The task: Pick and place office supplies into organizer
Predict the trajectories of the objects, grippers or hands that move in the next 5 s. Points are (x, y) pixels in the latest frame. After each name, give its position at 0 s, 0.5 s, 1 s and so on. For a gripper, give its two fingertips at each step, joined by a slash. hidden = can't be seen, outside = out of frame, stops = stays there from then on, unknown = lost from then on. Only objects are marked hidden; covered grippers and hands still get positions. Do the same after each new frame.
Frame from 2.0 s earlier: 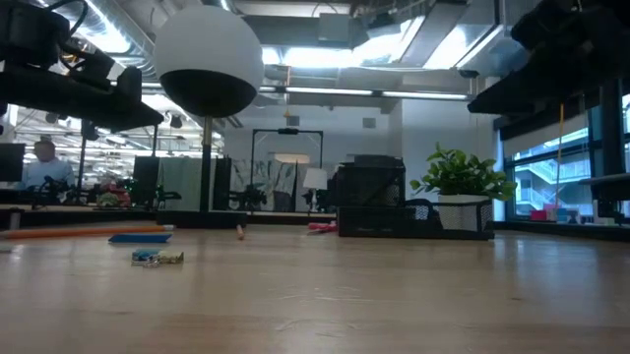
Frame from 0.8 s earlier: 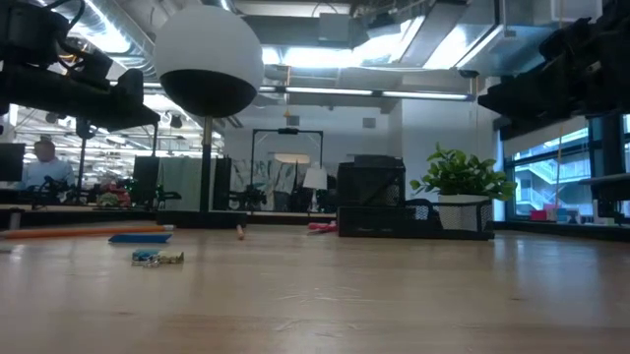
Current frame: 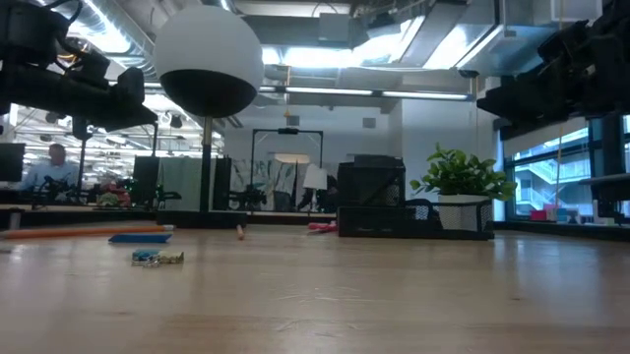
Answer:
robot's left gripper: (154, 121)/(156, 119) (157, 118)/(163, 113) (166, 118)/(172, 111) (171, 123)/(173, 112) (163, 130)/(163, 118) (171, 137)/(171, 123) (190, 100)/(189, 86) (218, 89)/(217, 75) (209, 117)/(221, 103) (149, 194)/(172, 193) (149, 214)/(177, 209)

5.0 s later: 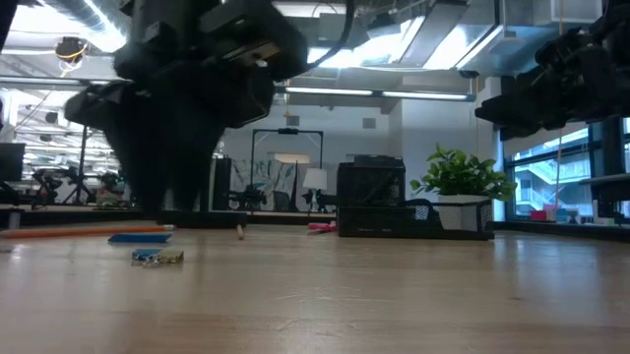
gold binder clip: (166, 258) (166, 258) (166, 258) (166, 258) (166, 258) (166, 258) (165, 258) (162, 258) (160, 258) (158, 257) (226, 223)
blue binder clip: (146, 258) (146, 258) (146, 258) (113, 260) stops
robot's left gripper: (157, 214)/(186, 209) (177, 213)/(207, 206) (186, 230)/(214, 226) (157, 261)/(185, 262) (142, 263)/(174, 264) (149, 264)/(183, 266) (148, 266)/(183, 268) (142, 266)/(179, 269) (144, 266)/(165, 268) (159, 264)/(175, 265) (217, 222)/(231, 220)

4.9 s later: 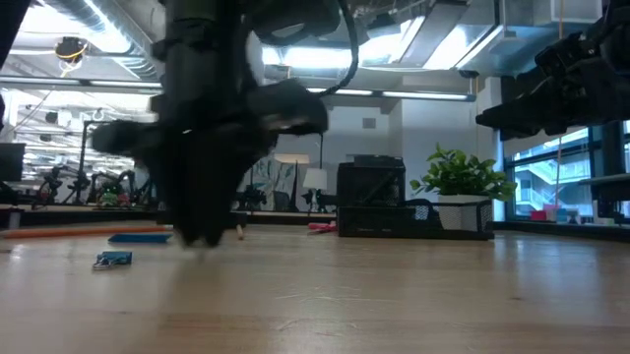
gold binder clip: (200, 242) (330, 149) (357, 149) hidden hidden (379, 228) stops
robot's left gripper: (194, 244)/(208, 243) (326, 153)/(336, 148) (355, 151)/(362, 148) (369, 184)/(376, 183) (364, 196)/(371, 195) (365, 198)/(375, 196) (374, 191)/(385, 186) (386, 116)/(394, 103) (279, 123)/(291, 107) (181, 166)/(198, 160) (177, 172)/(194, 167)

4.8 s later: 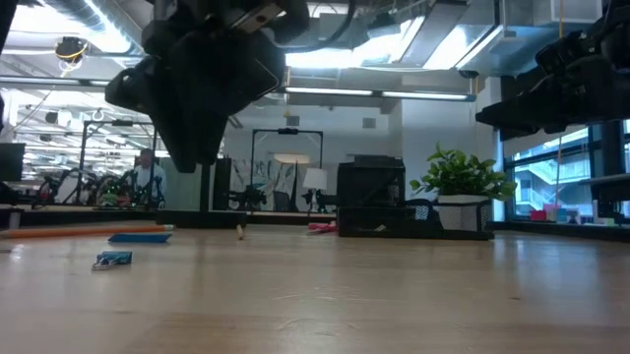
robot's left gripper: (189, 171)/(204, 165) (137, 172)/(153, 169) (93, 179)/(126, 178) (108, 253)/(147, 254) (102, 242)/(140, 244) (95, 241)/(131, 244) (115, 241)/(150, 244) (108, 247)/(143, 250) (113, 247)/(148, 250) (112, 247)/(147, 251) (103, 264)/(139, 267)

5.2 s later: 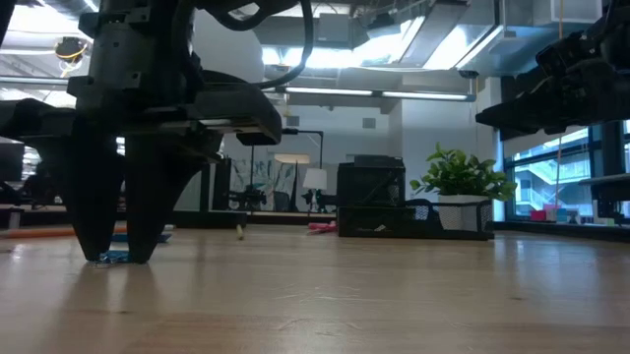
blue binder clip: (115, 259) (172, 220) (229, 181) (286, 142) hidden hidden hidden hidden hidden hidden (373, 228)
robot's left gripper: (101, 272)/(137, 275) (106, 275)/(125, 277) (143, 245)/(160, 246) (283, 149)/(294, 144) (355, 132)/(363, 128) (357, 143)/(363, 141) (367, 173)/(372, 173) (367, 205)/(372, 206) (369, 205)/(376, 205) (374, 202)/(384, 203) (394, 150)/(404, 146)
robot's right gripper: (483, 114)/(477, 118) (483, 114)/(477, 118) (483, 114)/(477, 118) (482, 109)/(476, 114) (481, 101)/(475, 106) stops

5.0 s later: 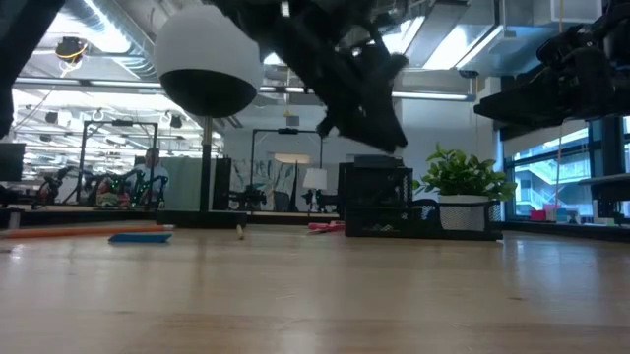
robot's left gripper: (394, 150)/(404, 146) (325, 127)/(333, 120) (172, 134)/(185, 121) (40, 117)/(52, 114) outside/(3, 183) outside outside outside outside outside outside

